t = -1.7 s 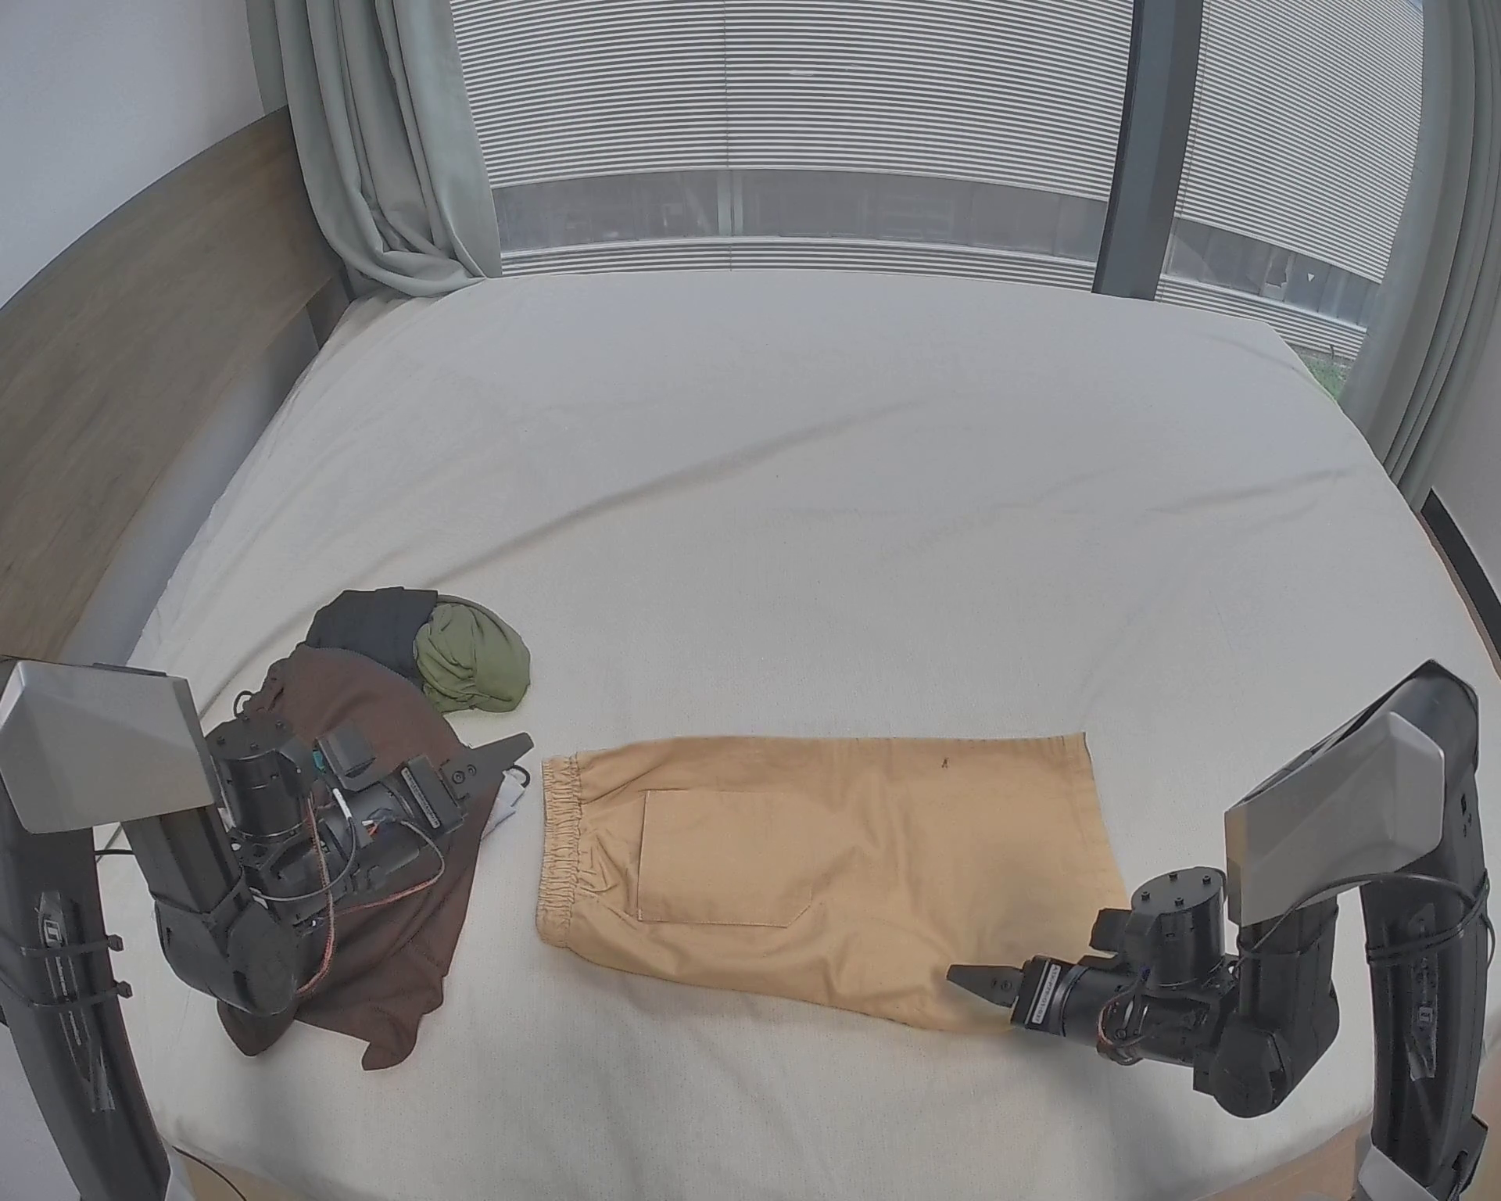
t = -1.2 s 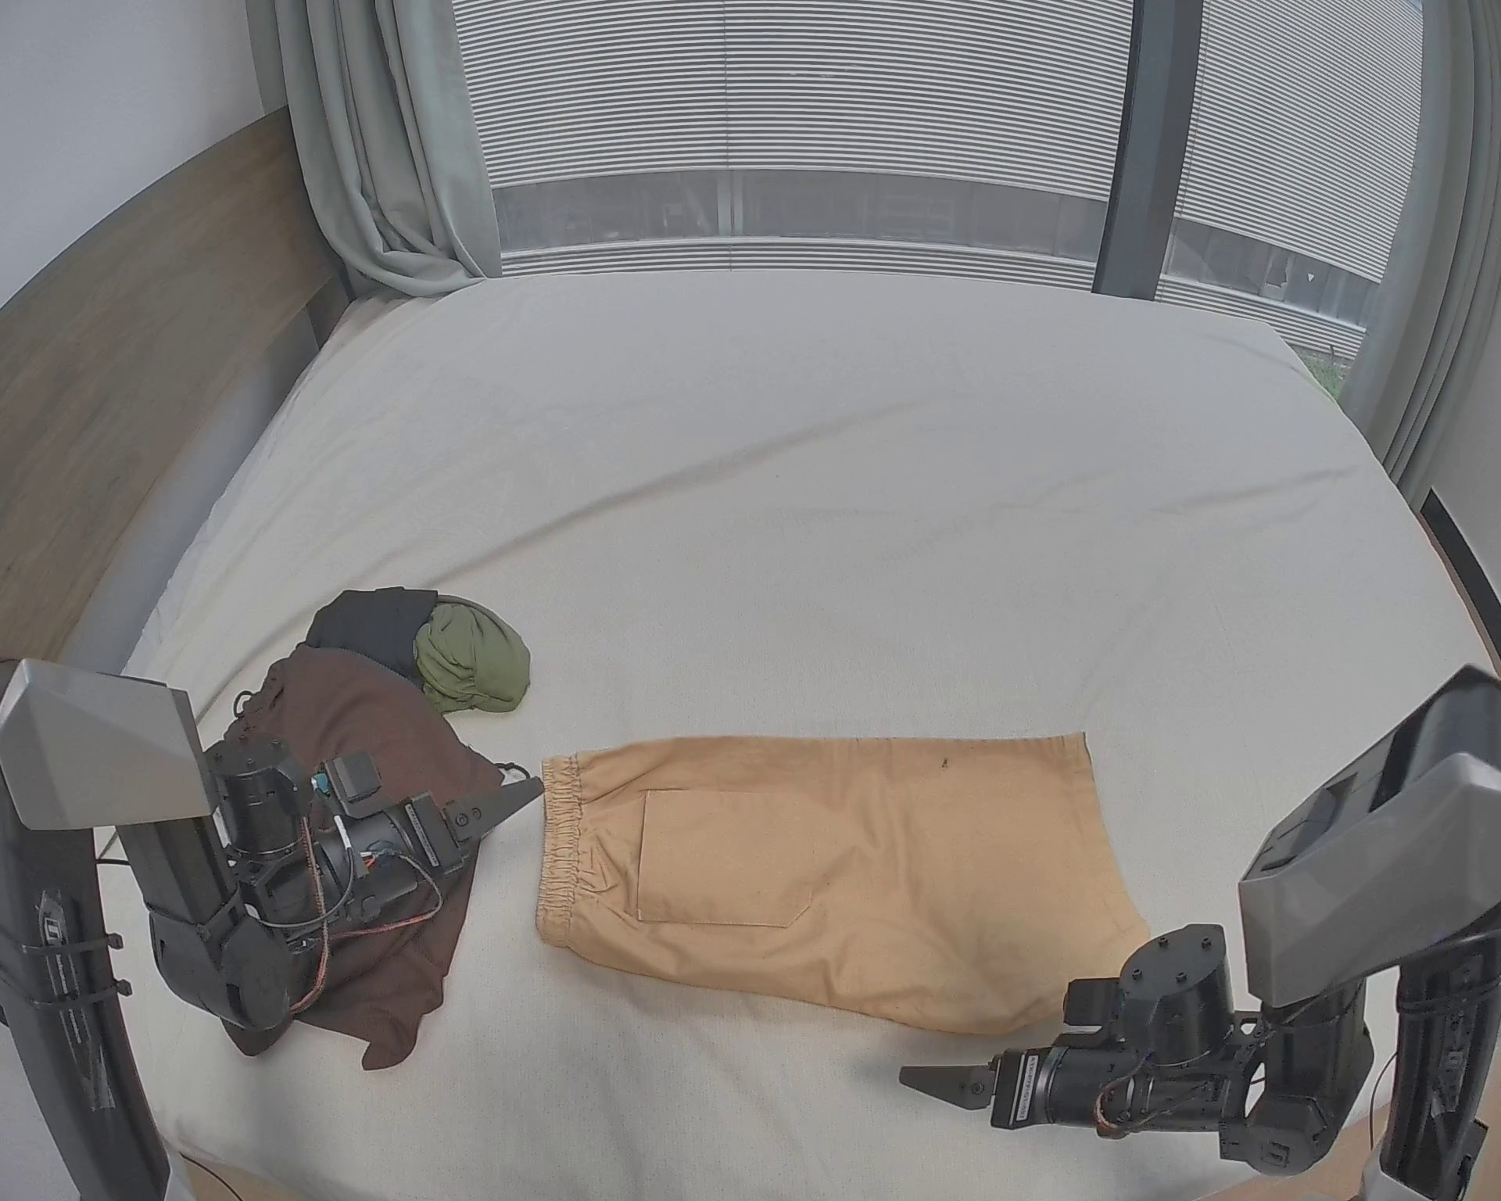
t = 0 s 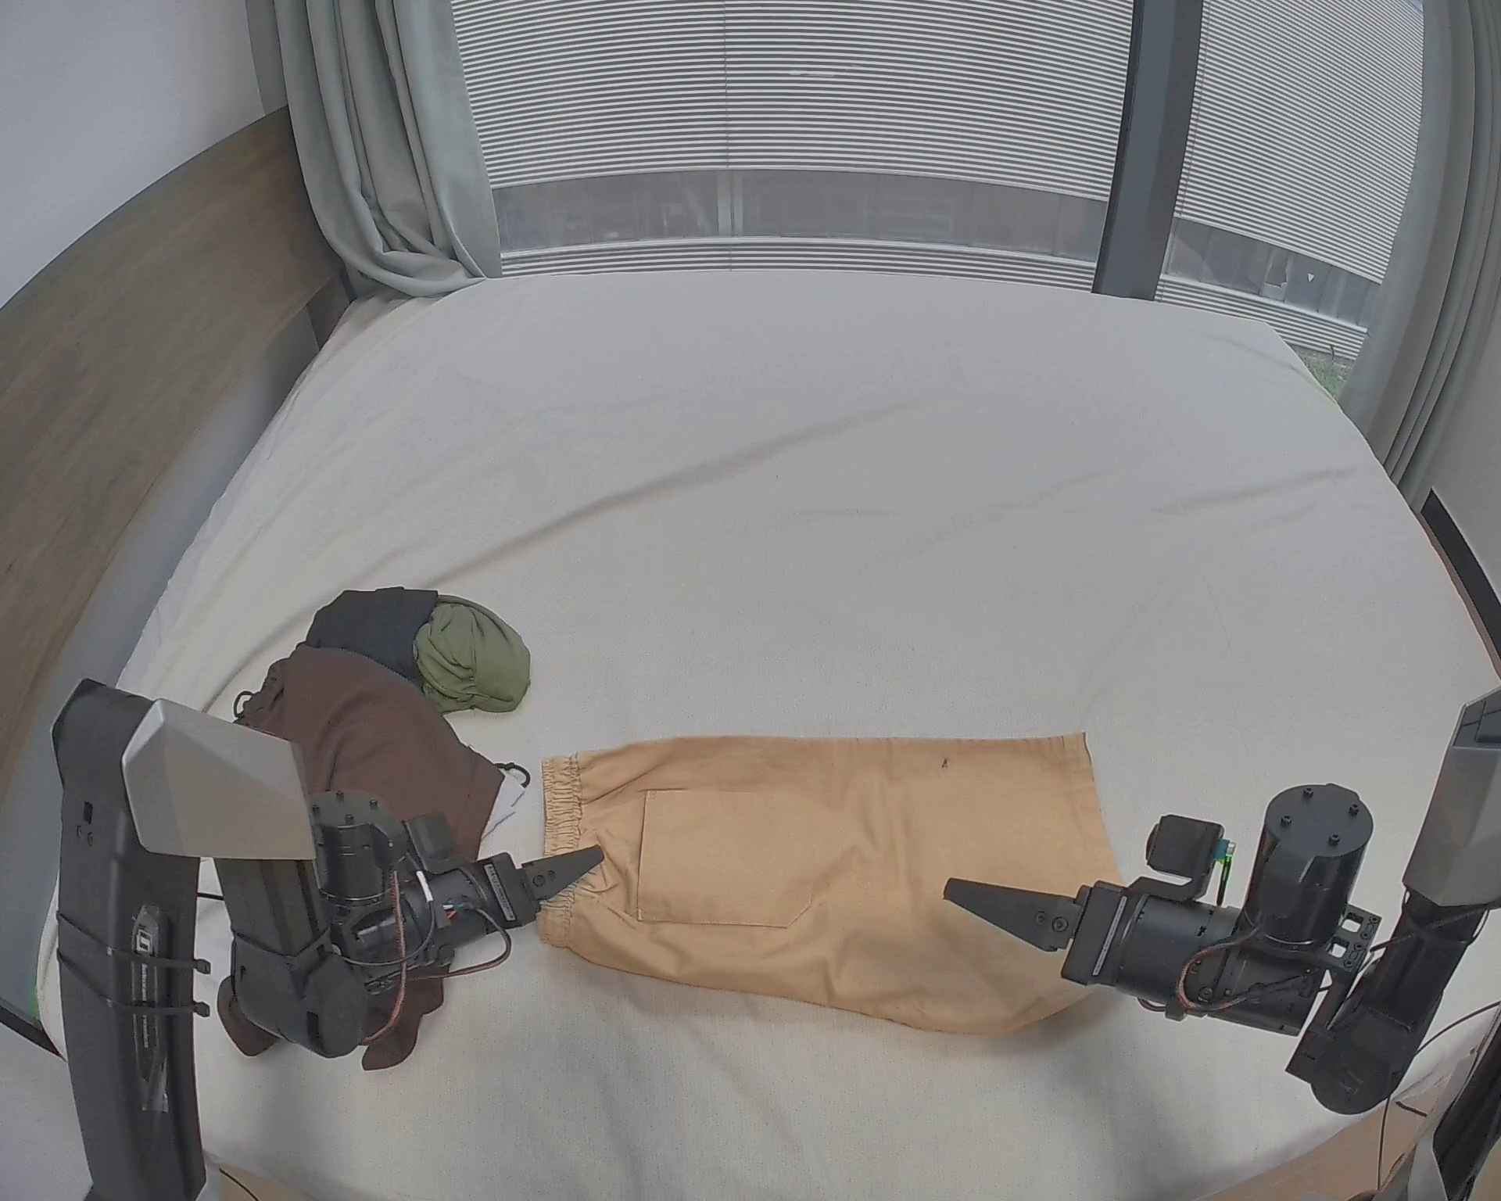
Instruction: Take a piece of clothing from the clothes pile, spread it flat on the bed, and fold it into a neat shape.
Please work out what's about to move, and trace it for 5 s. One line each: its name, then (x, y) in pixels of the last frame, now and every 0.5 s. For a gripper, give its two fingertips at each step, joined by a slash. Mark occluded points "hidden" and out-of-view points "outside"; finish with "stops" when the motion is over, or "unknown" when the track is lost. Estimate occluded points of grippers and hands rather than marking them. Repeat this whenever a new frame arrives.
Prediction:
tan shorts: (844, 875) (844, 875) (844, 875) (842, 877) (809, 861) (747, 865) (740, 865) (747, 864) (760, 863) (797, 861) (828, 873)
robot's left gripper: (531, 869)/(596, 852) (561, 873)/(630, 857) (583, 866)/(640, 845) (599, 865)/(607, 861) (561, 823)/(567, 818) (502, 820)/(507, 814) (449, 821)/(454, 815) (473, 804)/(477, 798) (594, 787)/(599, 781) (690, 788)/(695, 783) (764, 800)/(771, 794)
robot's right gripper: (953, 882)/(1015, 894) (957, 874)/(1018, 887) (957, 876)/(1018, 889) (960, 872)/(1021, 887) (960, 872)/(1021, 887) (957, 880)/(1019, 896) (951, 890)/(1014, 905) (951, 890)/(1014, 904) (953, 888)/(1016, 903) (956, 883)/(1019, 899) (980, 844)/(1039, 867)

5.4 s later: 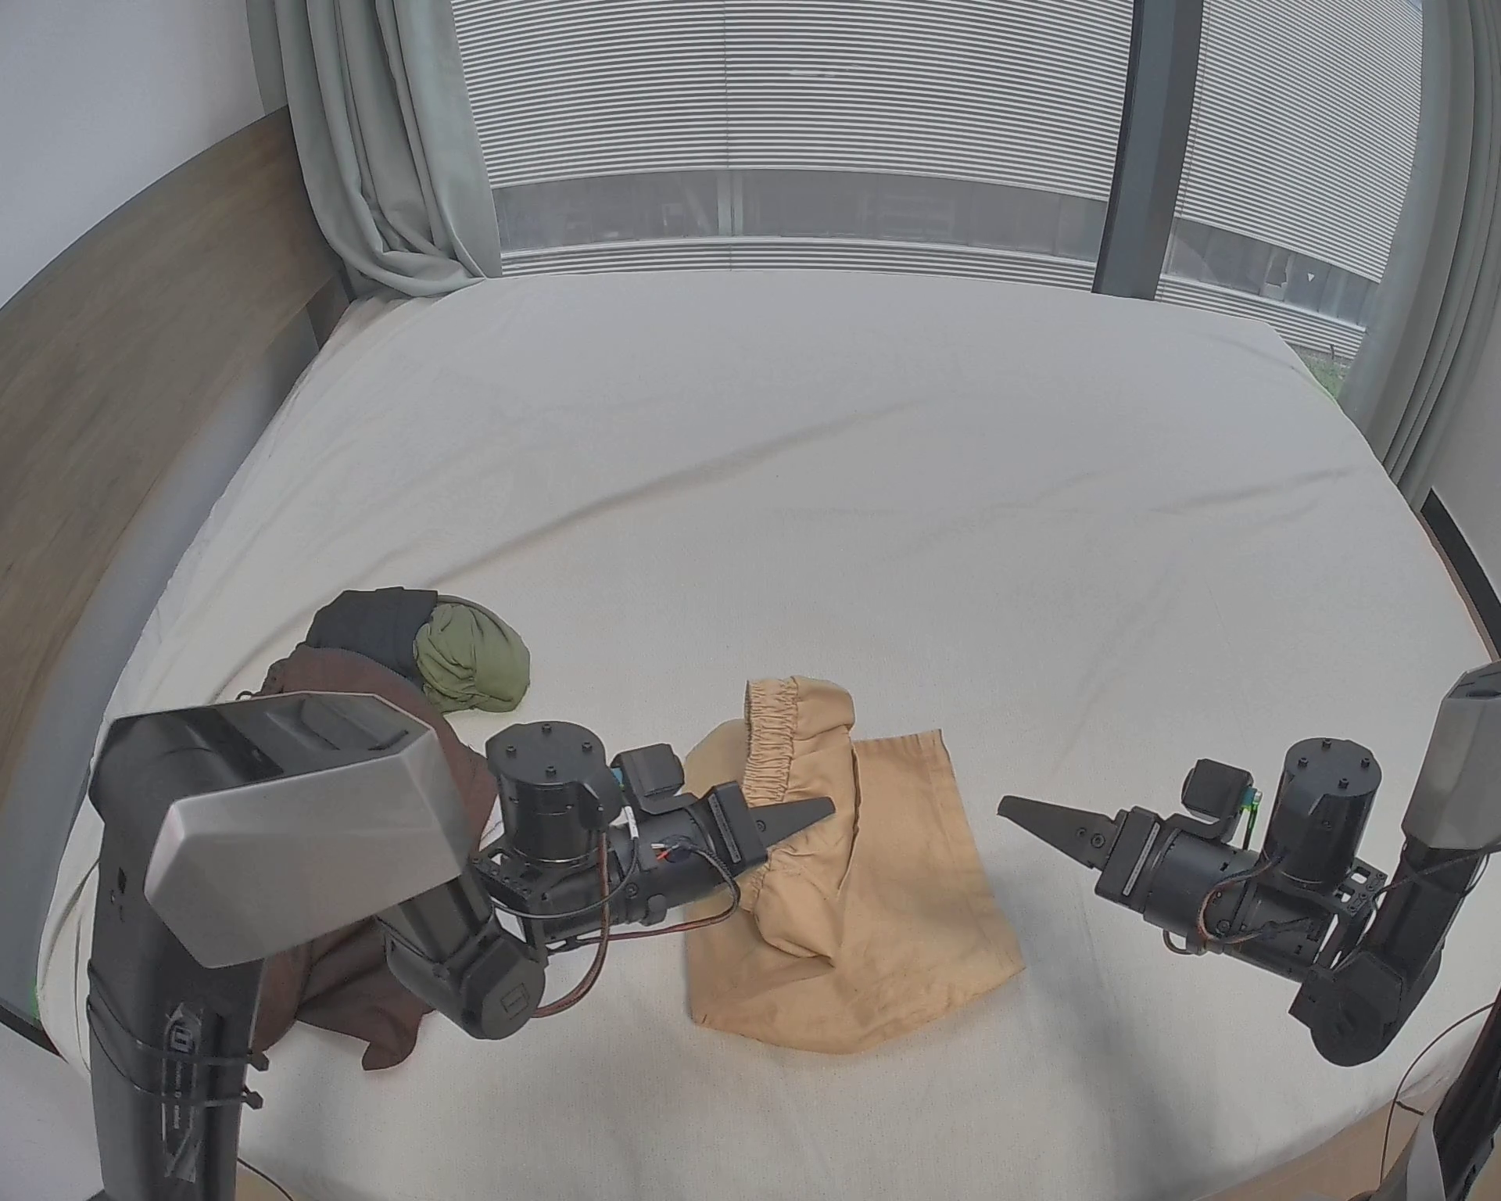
robot's left gripper: (818, 807)/(825, 802) (854, 829)/(862, 825) (819, 836)/(884, 797) (767, 814)/(830, 772) (588, 798)/(633, 760) (437, 772)/(478, 772) (410, 820)/(460, 887) (403, 835)/(451, 901) stops
robot's right gripper: (1008, 800)/(1063, 831) (1019, 785)/(1072, 819) (1017, 789)/(1070, 822) (1013, 795)/(1067, 827) (1003, 806)/(1058, 836) (997, 825)/(1054, 852) (1000, 886)/(1066, 900) (1006, 949)/(1077, 957) (981, 959)/(1054, 968) (929, 946)/(999, 964) (921, 941)/(990, 960)

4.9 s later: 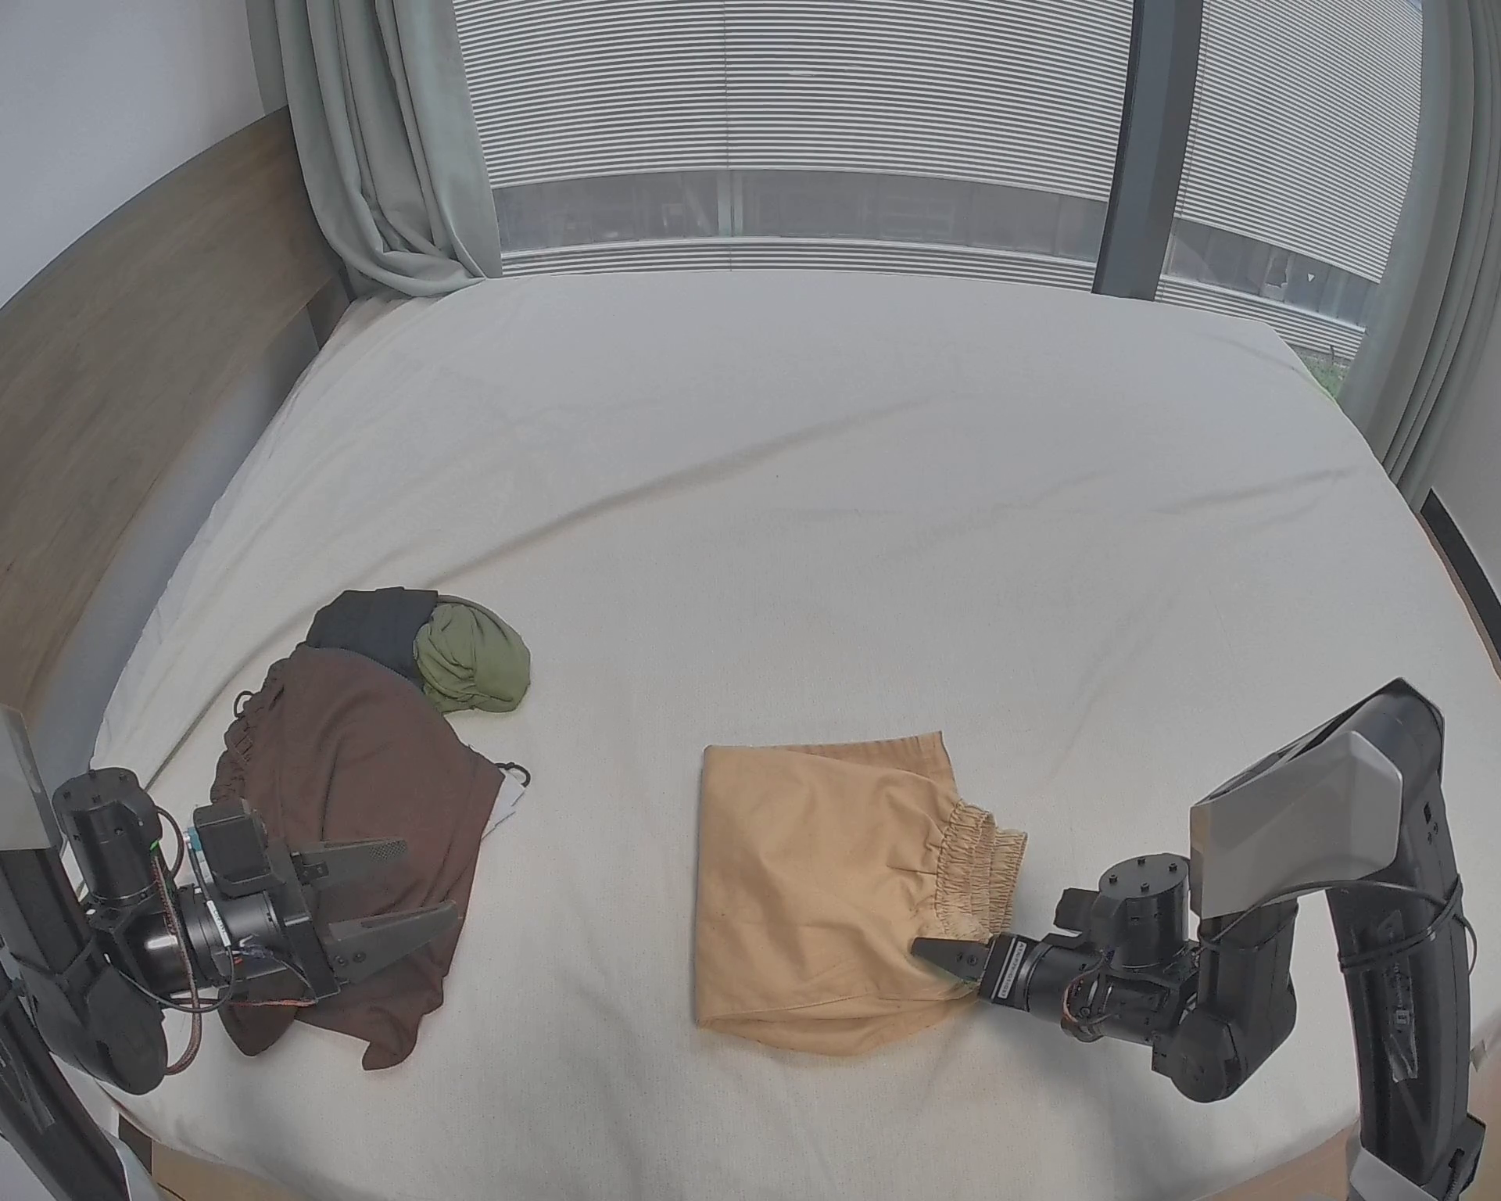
tan shorts: (847, 894) (845, 894) (842, 884) (835, 858) (823, 809) (804, 725) (784, 658) (769, 617) (767, 589) (772, 643) (786, 701)
robot's right gripper: (920, 939)/(991, 960) (945, 954)/(963, 959) (926, 908)/(944, 913) (895, 823)/(913, 826) (877, 756)/(895, 760) (857, 651)/(876, 661) (827, 557)/(845, 570) (801, 534)/(820, 547) (800, 510)/(818, 523) (810, 575)/(828, 586) (866, 716)/(883, 725)

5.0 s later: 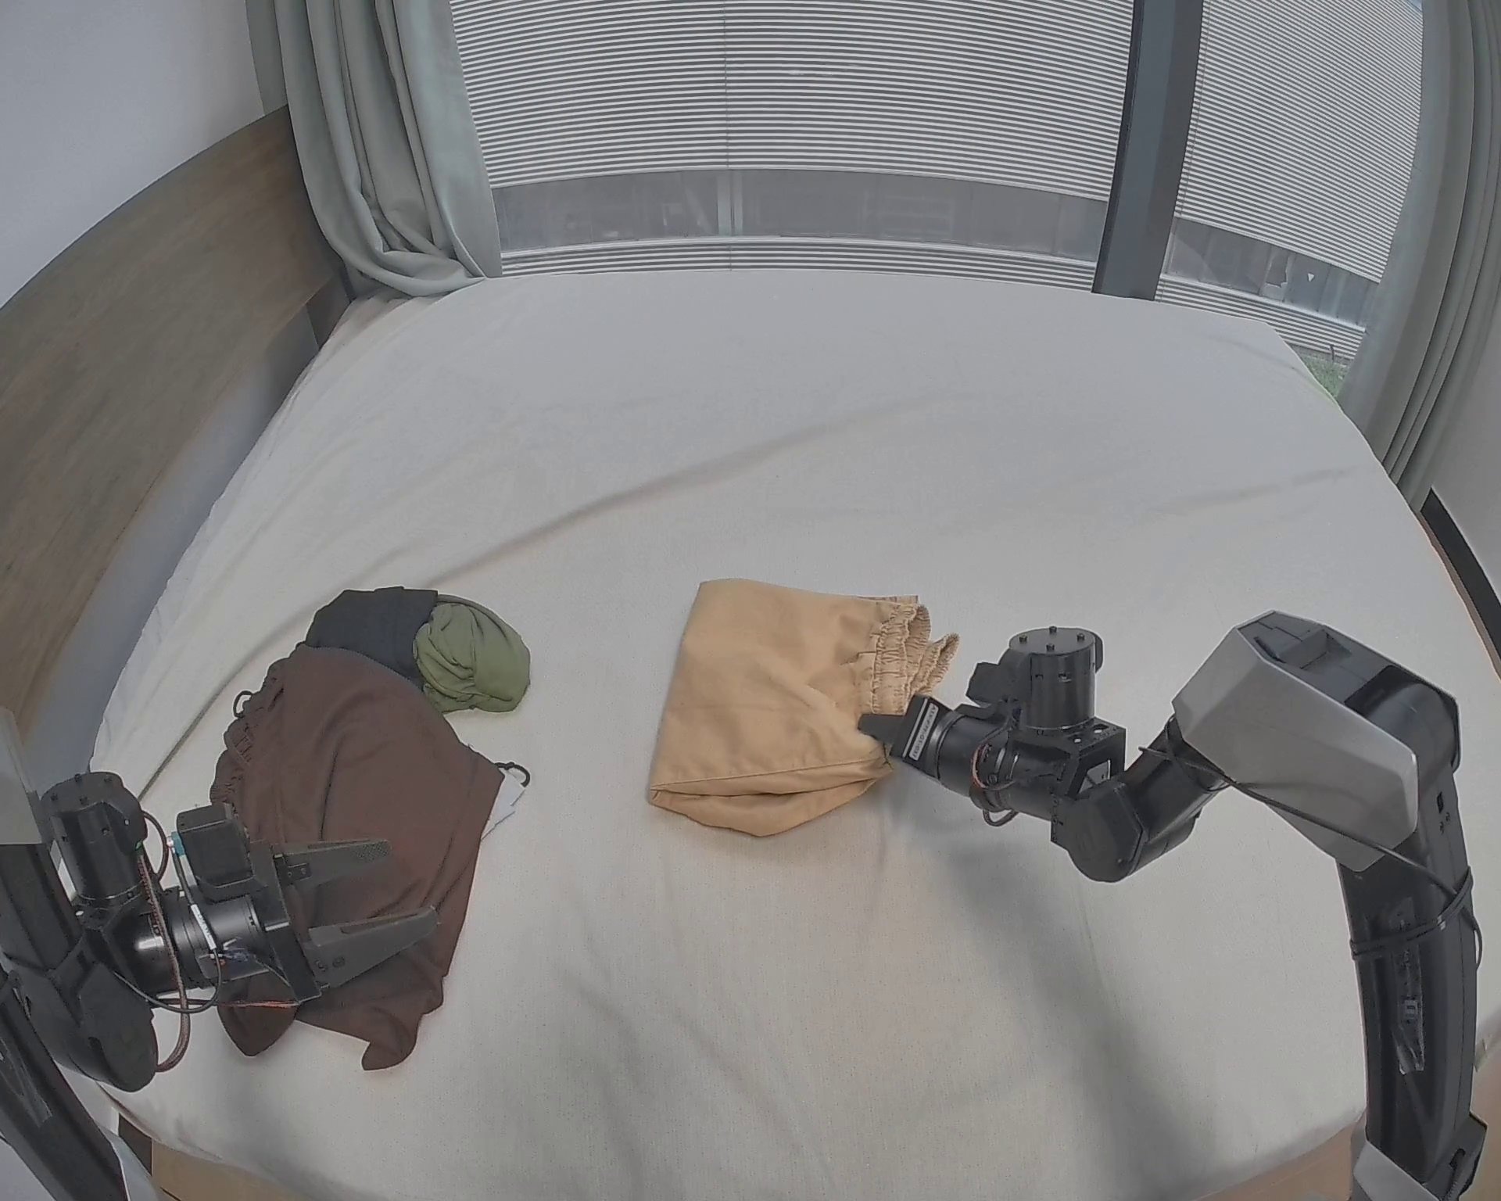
robot's left gripper: (384, 844)/(427, 914) (385, 843)/(427, 912) (384, 841)/(427, 911) (384, 840)/(426, 909) (385, 844)/(427, 913) (403, 850)/(444, 924) (486, 872)/(519, 974) (465, 868)/(487, 1018) (414, 985)/(410, 1182) (271, 1089)/outside (139, 1022)/(236, 1156)
robot's right gripper: (866, 716)/(883, 725) (861, 720)/(916, 750) (921, 631)/(988, 675) (846, 651)/(922, 688) (821, 741)/(901, 768) (848, 659)/(929, 693) (1029, 636)/(1114, 654) (1198, 701)/(1277, 690) (1366, 794)/(1429, 768) (1425, 940)/(1486, 901) (1448, 965)/outside

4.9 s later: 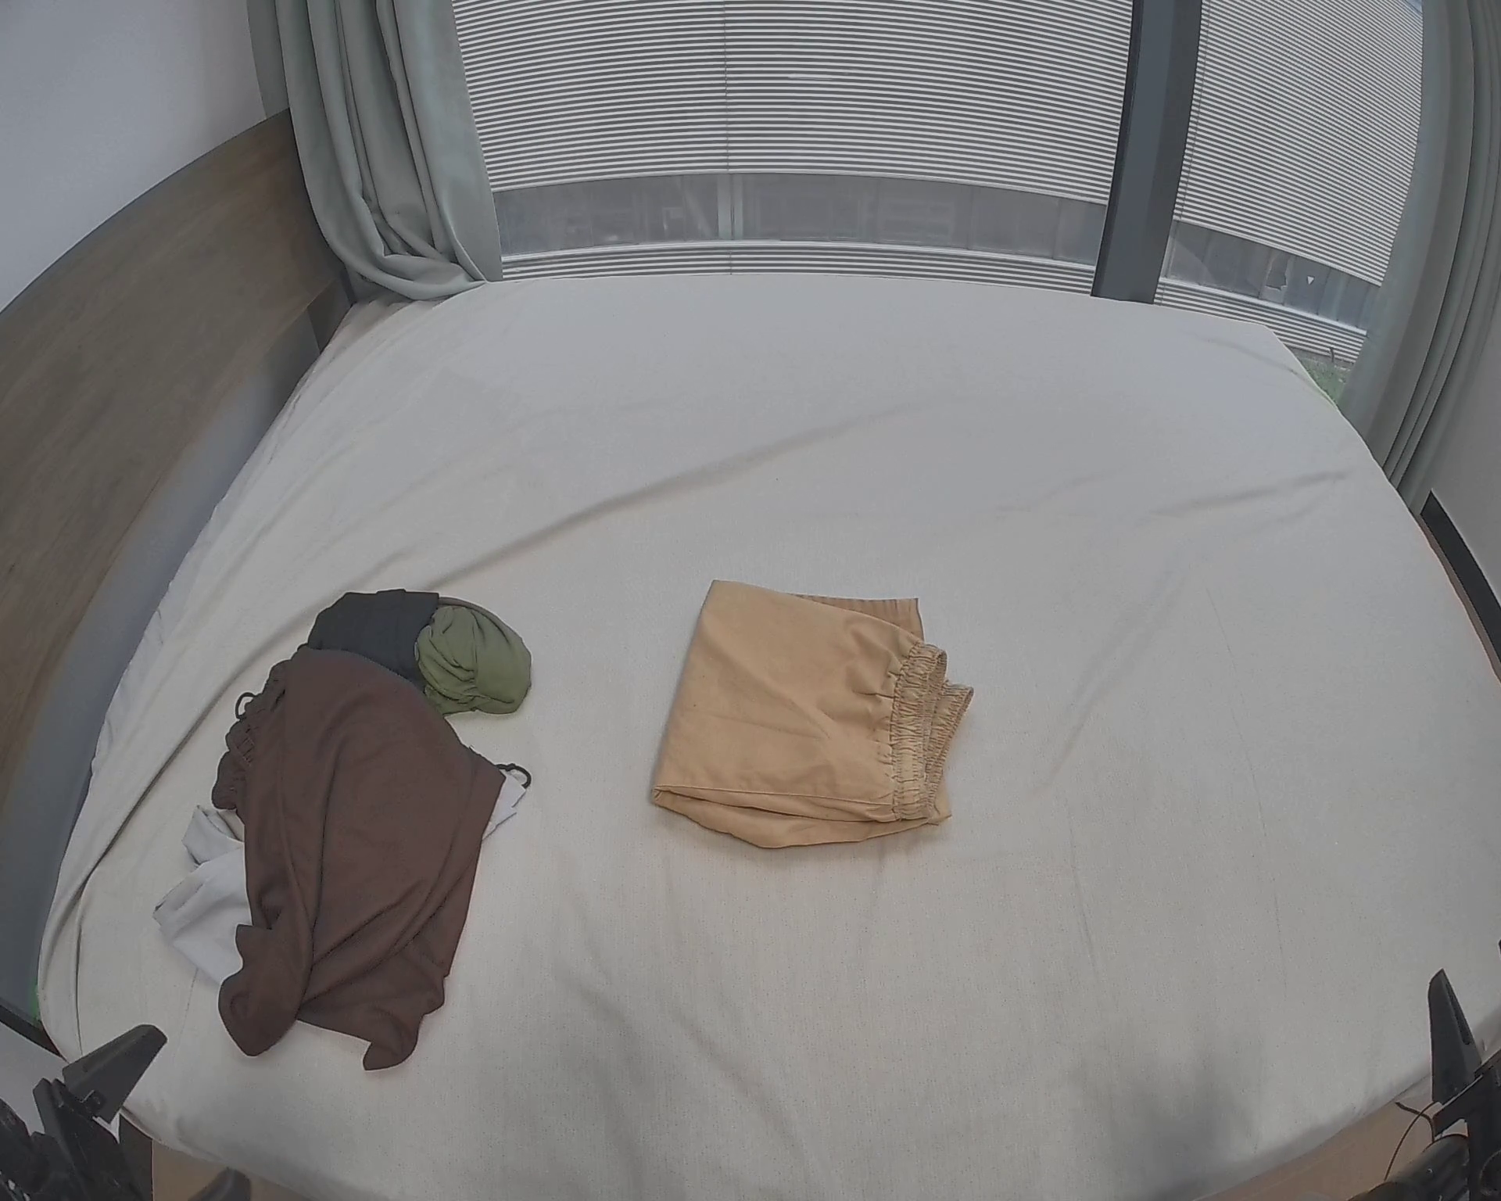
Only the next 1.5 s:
robot's left gripper: (154, 1028)/(225, 1169) (73, 1002)/(171, 1064) (59, 1000)/(161, 1056) (77, 1009)/(177, 1071)

